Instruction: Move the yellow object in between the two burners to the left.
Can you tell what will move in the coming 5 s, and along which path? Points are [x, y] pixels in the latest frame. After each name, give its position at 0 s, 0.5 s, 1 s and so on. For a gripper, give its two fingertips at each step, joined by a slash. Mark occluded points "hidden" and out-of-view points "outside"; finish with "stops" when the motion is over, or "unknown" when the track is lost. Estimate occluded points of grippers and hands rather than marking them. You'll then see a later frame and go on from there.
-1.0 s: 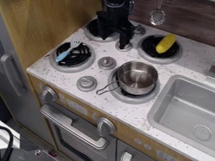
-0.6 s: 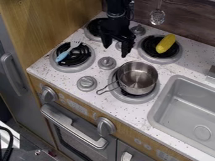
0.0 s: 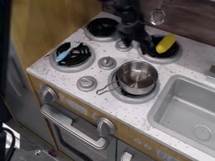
yellow toy corn cob: [166, 43] [166, 43] [167, 44] [174, 44] [192, 50] [204, 56] [205, 57] [206, 58] [207, 58] stops
black robot gripper: [127, 47]/[144, 54] [146, 50]/[162, 57] [150, 52]/[166, 59] [154, 50]/[168, 57] [153, 48]/[165, 54] [158, 50]/[170, 56] [170, 51]/[182, 60] [183, 53]/[195, 64] [193, 52]/[205, 65] [194, 58]/[204, 69] [193, 62]/[200, 70]

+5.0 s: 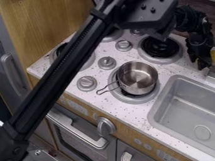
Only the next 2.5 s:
yellow toy corn cob: [209, 58] [180, 49] [148, 37] [133, 40] [118, 43] [105, 46]
black robot gripper: [193, 62]/[200, 70] [165, 55]/[173, 62] [135, 42]/[145, 49] [120, 40]/[133, 47] [105, 37]/[120, 46] [93, 35]/[110, 44]

